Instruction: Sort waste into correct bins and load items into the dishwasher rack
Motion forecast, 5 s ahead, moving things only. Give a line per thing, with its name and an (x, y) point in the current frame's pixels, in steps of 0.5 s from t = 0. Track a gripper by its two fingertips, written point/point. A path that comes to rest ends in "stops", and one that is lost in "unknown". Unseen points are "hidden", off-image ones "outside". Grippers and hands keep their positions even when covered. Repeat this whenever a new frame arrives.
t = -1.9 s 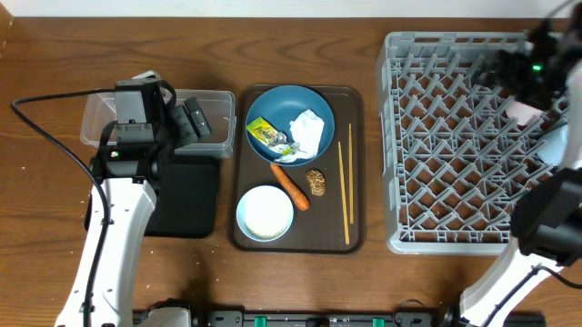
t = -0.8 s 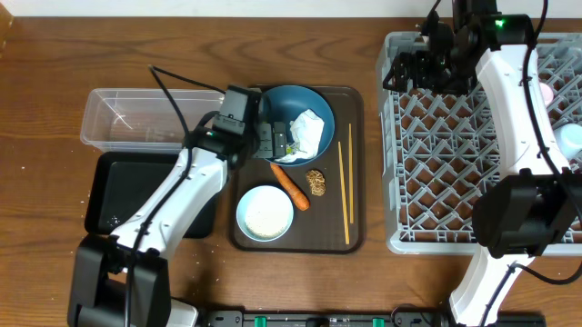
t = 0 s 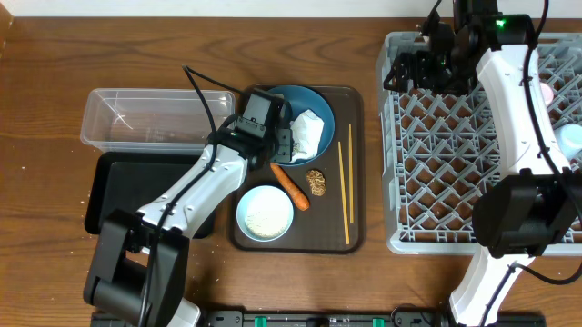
yellow-green foil wrapper: hidden hidden (279, 139) (290, 144) (291, 144) (291, 143) stops
robot's left gripper: (275, 141)/(288, 142) (266, 149)/(291, 150) (274, 155)/(287, 156) (268, 163)/(288, 164) (265, 164)/(289, 166) (269, 159)/(298, 161) (279, 153)/(308, 156) (282, 161)/(301, 163) (289, 153)/(290, 153) (273, 151)/(301, 154) (278, 153)/(304, 157)

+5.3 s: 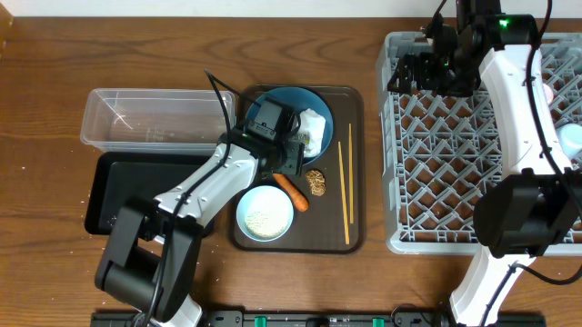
yellow-green foil wrapper: (287, 141) hidden (279, 137) (279, 137) (279, 137) (279, 137) (280, 140) (274, 131) (259, 112) (195, 110) (171, 133)
robot's left gripper: (279, 157)/(302, 160) (292, 154)/(293, 154) (281, 134)/(282, 134) (215, 80)/(216, 80) (233, 109)/(249, 108) (269, 128)/(290, 130) (275, 134)/(297, 137) (285, 131)/(286, 131) (260, 89)/(261, 89) (173, 80)/(186, 76) (211, 90)/(231, 87)

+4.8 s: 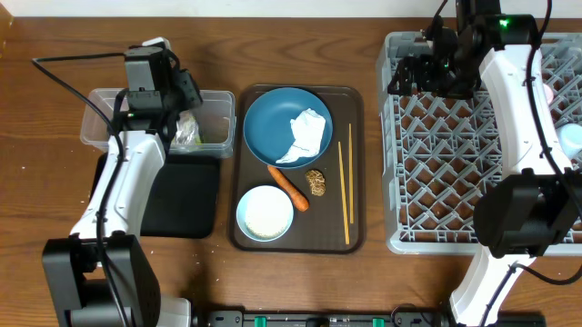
crumpled white napkin: (305, 136) (305, 136) (304, 136) (298, 133) (237, 112) (182, 95) (184, 105) (185, 113) stops
robot's left gripper: (177, 83)/(194, 79) (255, 105)/(278, 105) (288, 123)/(311, 127) (300, 128)/(301, 128) (204, 65)/(205, 65) (163, 91)/(181, 84) (145, 137)/(178, 122) (121, 150)/(157, 131) stops
robot's right gripper: (392, 88)/(433, 93) (392, 88)/(433, 93) (392, 88)/(433, 93) (392, 89)/(433, 93) (392, 89)/(433, 93) (392, 89)/(433, 93) (371, 72)/(410, 71) (296, 86)/(329, 72) (303, 120)/(330, 112) (321, 117)/(321, 117) (345, 89)/(345, 89)

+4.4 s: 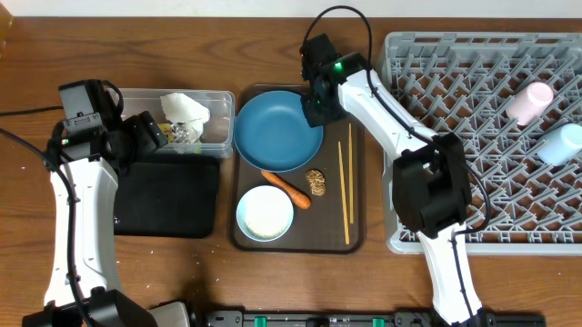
dark blue plate: (278, 131) (283, 129) (287, 127) (291, 125) (298, 122) (305, 118) stops
robot's right gripper: (320, 117)/(320, 117) (333, 103)/(333, 103) (443, 19)/(443, 19) (340, 74)/(359, 69) (309, 118)/(323, 113) (323, 114)/(323, 114) (416, 20)/(416, 20) (389, 51)/(389, 51) (382, 57)/(382, 57) (372, 90)/(372, 90) (378, 115)/(378, 115)

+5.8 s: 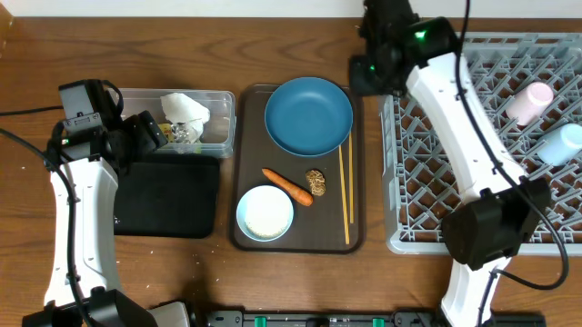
dark blue plate: (308, 116) (308, 116) (311, 115) (311, 115) (309, 115) (309, 110) (319, 82) (406, 44) (519, 49) (534, 55) (520, 64)
robot's right gripper: (352, 80)/(361, 80) (338, 99)/(345, 98) (340, 110)/(345, 109) (344, 90)/(354, 88) (345, 109)/(350, 108) (344, 106)/(344, 106) (358, 69)/(358, 69) (456, 21)/(456, 21) (573, 51)/(573, 51) outside (574, 53)/(574, 53)

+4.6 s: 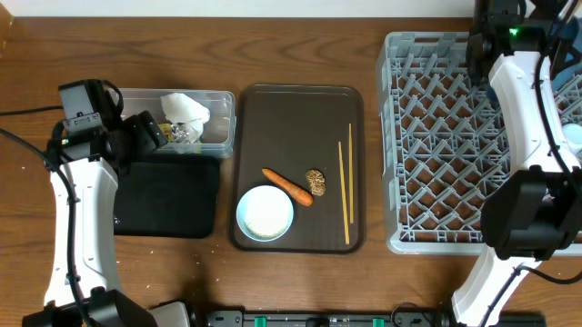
dark blue plate: (537, 56) (515, 65) (523, 61) (541, 50) (551, 60) (552, 59) stops
robot's right gripper: (580, 56)/(580, 56) (568, 49)/(568, 49) (545, 34)/(545, 34) (577, 20)/(577, 20) (573, 31)/(573, 31) (554, 53)/(554, 53) (555, 53)/(580, 58) outside outside outside outside

